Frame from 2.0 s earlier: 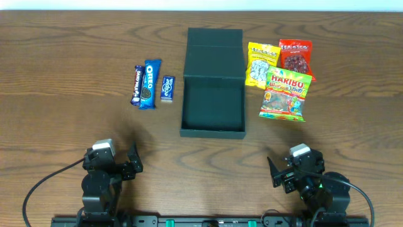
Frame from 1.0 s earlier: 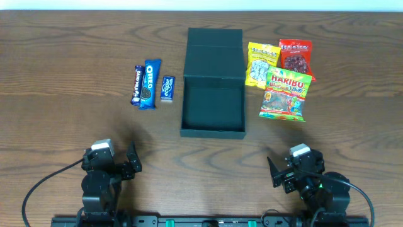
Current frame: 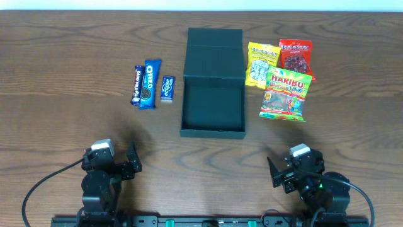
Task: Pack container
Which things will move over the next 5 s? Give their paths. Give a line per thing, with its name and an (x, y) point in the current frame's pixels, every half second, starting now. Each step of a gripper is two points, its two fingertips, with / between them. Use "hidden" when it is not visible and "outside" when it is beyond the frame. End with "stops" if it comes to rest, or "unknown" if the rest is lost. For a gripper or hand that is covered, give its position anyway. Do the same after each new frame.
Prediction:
green Haribo gummy bag: (285, 94) (285, 94) (285, 94) (285, 94) (285, 94) (287, 94) (288, 99) (286, 106) (286, 107) (283, 99) (253, 74)
right gripper: (268, 157)/(295, 149) (264, 149)/(280, 147) (270, 139)/(280, 133) (278, 93)/(298, 95) (279, 98)/(303, 104) (273, 104)/(295, 107) (276, 105)/(295, 108) (276, 109)/(296, 112) (274, 111)/(292, 114) (273, 103)/(284, 105) (247, 84)/(258, 84)

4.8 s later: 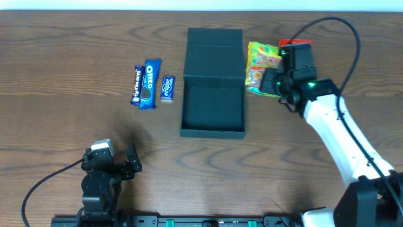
green Haribo gummy bag: (271, 71) (226, 78) (207, 92) (206, 103) (207, 107) stops
left gripper: (101, 146)/(133, 141) (101, 146)/(133, 141) (101, 146)/(133, 141) (101, 146)/(133, 141) (101, 146)/(132, 142) (90, 133)/(123, 127) (88, 110)/(124, 104) (101, 74)/(138, 69) (117, 62)/(152, 61) (128, 72)/(160, 73) (134, 80)/(163, 83)
right gripper: (264, 80)/(275, 81) (221, 91)/(231, 89) (203, 104)/(213, 102) (193, 102)/(217, 101) (212, 76)/(244, 74) (230, 68)/(264, 70) (247, 72)/(281, 76) (260, 94)/(295, 98) (267, 120)/(302, 126) (269, 131)/(303, 139) (269, 131)/(303, 139)

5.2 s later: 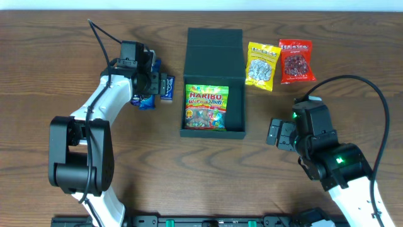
blue Oreo pack: (149, 84) (150, 84) (152, 83) (156, 77) (162, 68) (184, 67) (218, 99) (227, 107) (232, 105) stops
left gripper: (136, 83)/(164, 85) (140, 84)/(161, 86) (145, 85)/(157, 86) (150, 77)/(161, 79) (155, 68)/(167, 69) (178, 66)/(190, 69) (213, 93)/(225, 96) (223, 104)/(236, 106) (225, 103)/(241, 103) (223, 102)/(251, 101) (205, 90)/(233, 92)

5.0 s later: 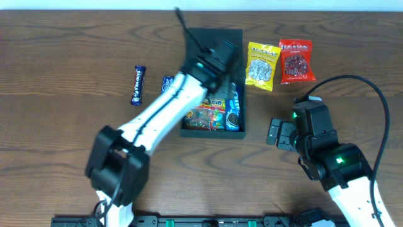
red Hacks candy bag: (297, 61) (297, 61) (297, 61) (297, 61) (297, 61) (299, 61) (299, 59) (286, 56) (229, 78) (207, 94) (207, 98)
left gripper: (205, 90)/(233, 92) (157, 68)/(188, 67) (132, 68)/(162, 63) (127, 68)/(157, 62) (127, 68)/(157, 62) (127, 68)/(157, 62) (125, 68)/(157, 62) (116, 67)/(151, 61) (104, 75)/(142, 68) (100, 78)/(139, 71) (100, 78)/(139, 71)
right gripper: (269, 131)/(303, 139) (269, 117)/(303, 126) (277, 87)/(308, 98) (288, 62)/(314, 73) (286, 59)/(310, 68) (291, 64)/(303, 68) (292, 63)/(301, 66) (281, 62)/(289, 65) (229, 82)/(235, 87) (208, 95)/(212, 100) (208, 97)/(212, 103)

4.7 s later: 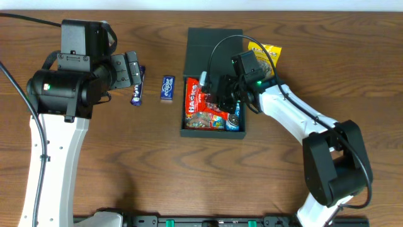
yellow Hacks candy bag: (262, 66) (262, 66) (262, 66) (262, 66) (262, 66) (262, 66) (262, 66) (262, 64) (262, 61) (263, 54) (236, 58)
right gripper: (207, 98)/(211, 103) (208, 97)/(212, 103) (209, 95)/(214, 102) (210, 91)/(216, 101) (220, 75)/(234, 89) (259, 59)/(282, 64) (255, 60)/(278, 64) (255, 63)/(271, 66) (257, 66)/(266, 67) (260, 61)/(269, 62) (238, 60)/(245, 64)

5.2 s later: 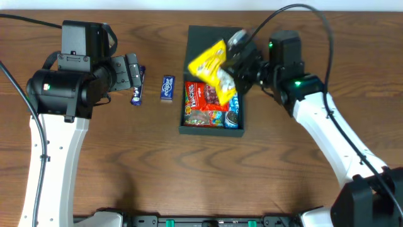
yellow Hacks candy bag: (216, 71) (206, 105) (205, 111) (205, 112) (206, 112) stops
left gripper: (100, 79)/(139, 72) (100, 79)/(139, 72) (100, 79)/(139, 72) (100, 79)/(139, 72) (100, 79)/(139, 72) (100, 79)/(139, 72) (100, 78)/(139, 71) (105, 75)/(142, 69) (110, 73)/(145, 67) (115, 73)/(145, 70) (121, 74)/(145, 73)
right gripper: (221, 66)/(225, 72) (207, 97)/(210, 102) (204, 105)/(208, 110) (204, 101)/(211, 109) (206, 93)/(218, 103) (213, 99)/(218, 110) (215, 108)/(220, 116) (218, 94)/(228, 104) (220, 79)/(236, 92) (229, 77)/(244, 91) (238, 74)/(253, 90)

